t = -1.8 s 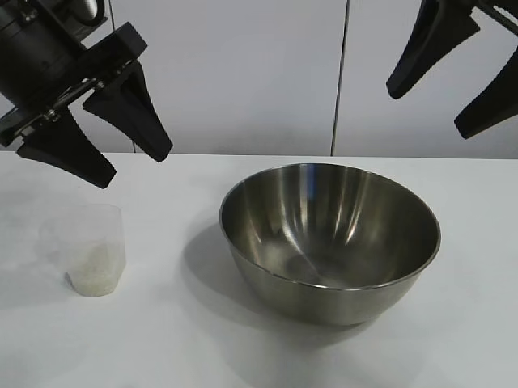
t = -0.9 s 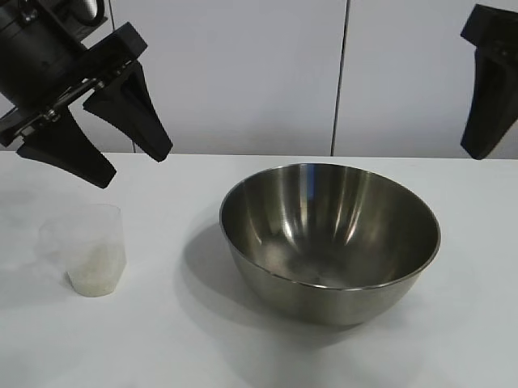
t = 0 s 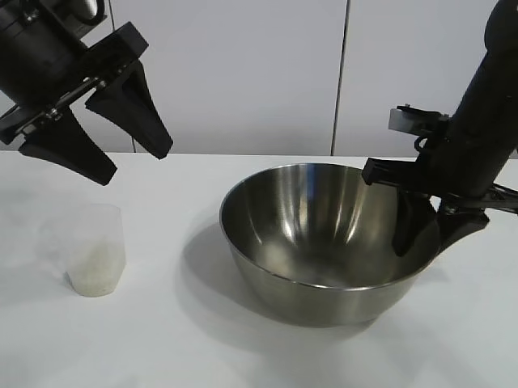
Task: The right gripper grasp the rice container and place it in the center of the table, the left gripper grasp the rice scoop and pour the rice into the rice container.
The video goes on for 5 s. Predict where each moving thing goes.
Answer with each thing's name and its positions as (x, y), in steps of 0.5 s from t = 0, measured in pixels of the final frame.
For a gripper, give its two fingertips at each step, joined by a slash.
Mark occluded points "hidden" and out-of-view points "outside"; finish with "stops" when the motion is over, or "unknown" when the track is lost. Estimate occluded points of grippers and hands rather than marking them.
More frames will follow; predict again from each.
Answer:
stainless steel bowl: (330, 242) (285, 241) (240, 240) (223, 248) (223, 252) stops
left gripper: (109, 177)/(166, 151) (109, 176)/(166, 150) (109, 176)/(166, 150) (109, 175)/(166, 150) (109, 175)/(166, 150) (109, 175)/(166, 150) (109, 175)/(166, 150) (109, 175)/(166, 150) (109, 175)/(166, 150) (111, 170)/(167, 145) (83, 154)/(137, 140)
right gripper: (399, 251)/(435, 252) (366, 243)/(391, 244) (333, 235)/(348, 235) (313, 225)/(346, 232) outside outside outside outside outside outside outside

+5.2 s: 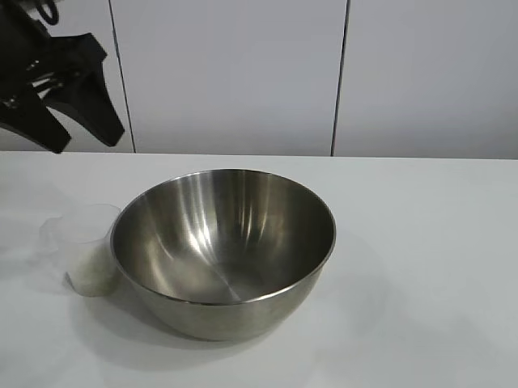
left gripper: (63, 146)/(116, 139) outside outside outside (53, 227)/(50, 226) (38, 240)/(32, 237) (42, 259)/(19, 248) (47, 279)/(7, 259) (45, 266)/(3, 248) (48, 247)/(6, 236) (54, 245)/(15, 231)

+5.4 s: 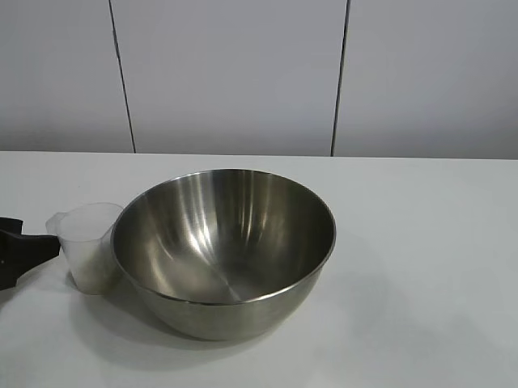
clear plastic rice scoop: (91, 246) (92, 246) (91, 246) (85, 240) (82, 236) (82, 236) (95, 244) (104, 244) stops
left gripper: (59, 245)/(22, 227) (67, 240)/(31, 225) (74, 238)/(38, 226) (68, 218)/(53, 211) (63, 209)/(58, 206) (62, 209)/(58, 205) (66, 238)/(62, 234) (72, 248)/(68, 245) (81, 254)/(61, 245) (82, 248)/(57, 239) (81, 240)/(54, 232)

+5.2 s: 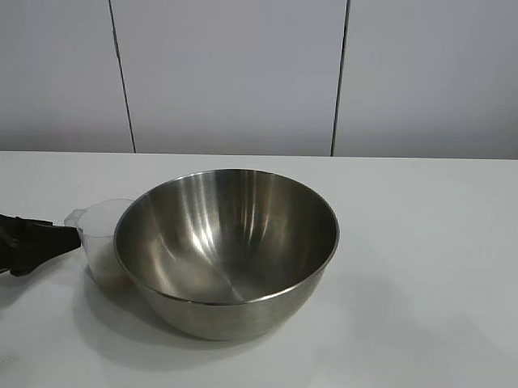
clear plastic rice scoop: (107, 242) (98, 243) (91, 244) (88, 247) (92, 252) (96, 260) (96, 260) (95, 255) (84, 209) (66, 120) (149, 157)
left gripper: (80, 237)/(53, 229) (75, 232)/(64, 228) (71, 230)/(66, 227) (72, 231)/(65, 228) (79, 237)/(60, 228) (84, 242)/(65, 232) (85, 238)/(67, 228) (83, 234)/(70, 226) (66, 191)/(61, 188) (42, 98)/(37, 94) (128, 120)/(123, 114)

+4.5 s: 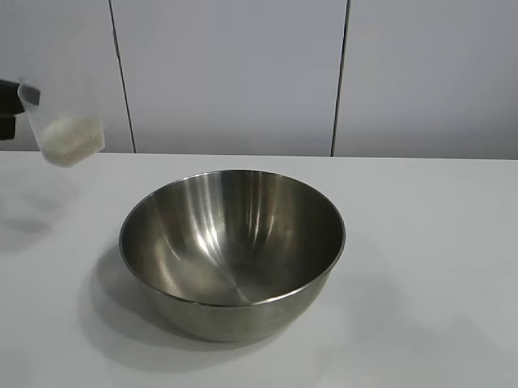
clear plastic rice scoop: (63, 118) (146, 155) (179, 137) (179, 150) (180, 162) (169, 166) (158, 101) (116, 93) (73, 129) (42, 179) (51, 237)
left gripper: (39, 97)/(34, 93) (124, 119)/(120, 113) (173, 90)/(168, 86) (188, 116)/(182, 112) (202, 142)/(197, 137) (195, 146)/(190, 142) (148, 81)/(143, 78) (99, 84)/(95, 80) (39, 123)/(34, 118) (6, 173)/(3, 169) (20, 227)/(14, 224)

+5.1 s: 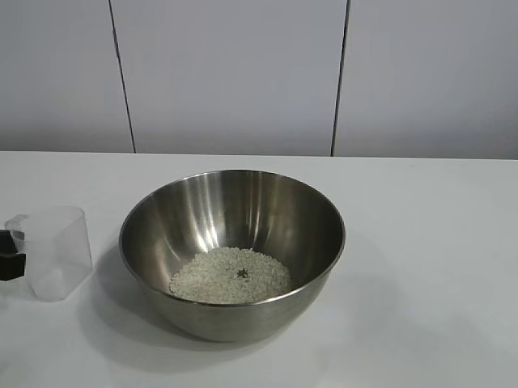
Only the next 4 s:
left gripper: (23, 240)/(16, 237) (26, 259)/(2, 252) outside outside outside outside outside outside outside

